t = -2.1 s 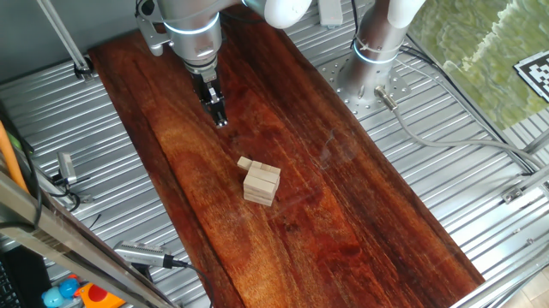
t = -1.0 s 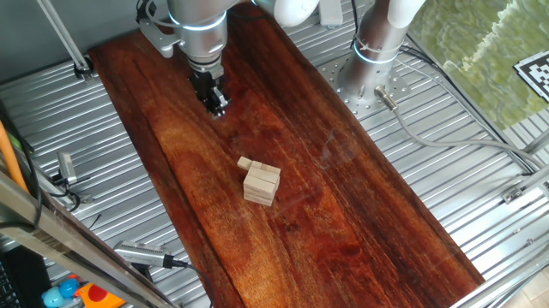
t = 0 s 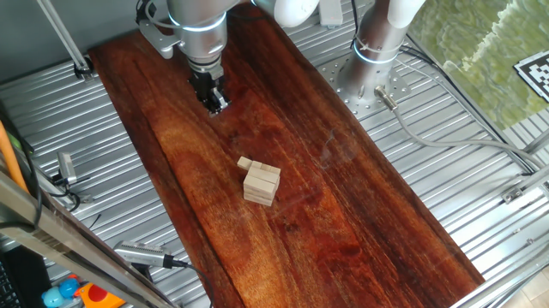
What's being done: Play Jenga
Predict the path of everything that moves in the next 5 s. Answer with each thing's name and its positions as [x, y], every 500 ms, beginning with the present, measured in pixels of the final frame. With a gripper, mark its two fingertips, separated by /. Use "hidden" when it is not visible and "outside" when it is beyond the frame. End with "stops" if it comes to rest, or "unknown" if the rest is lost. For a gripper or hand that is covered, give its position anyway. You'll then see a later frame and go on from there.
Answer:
gripper: [213, 115]/[211, 113] [213, 115]/[211, 113] [213, 115]/[211, 113] [201, 118]/[201, 118] [187, 125]/[187, 125] [190, 124]/[190, 124] [195, 121]/[195, 121] [197, 121]/[197, 121] [200, 123]/[200, 123] [202, 129]/[202, 129] [206, 136]/[206, 136]

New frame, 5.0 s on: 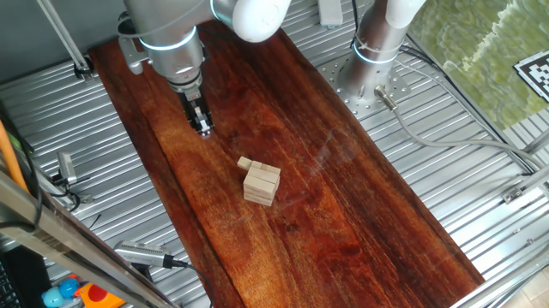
gripper: [206, 136]/[206, 136] [208, 141]/[206, 135] [208, 142]/[207, 136] [213, 138]/[212, 133] [215, 135]/[214, 134] stops

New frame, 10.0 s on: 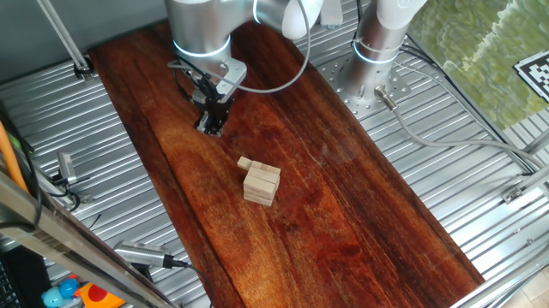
gripper: [218, 134]/[218, 134] [218, 135]/[218, 135] [218, 135]/[218, 135] [219, 133]/[219, 133] [221, 137]/[221, 137] [228, 139]/[228, 139] [231, 143]/[227, 149] [233, 147]/[227, 155] [236, 144]/[229, 156] stops

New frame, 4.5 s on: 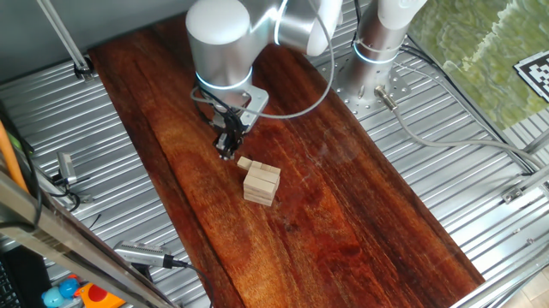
gripper: [238, 144]/[231, 156] [240, 145]/[233, 156] [243, 147]/[236, 159] [245, 149]/[238, 160] [245, 152]/[238, 163] [245, 154]/[238, 165] stops

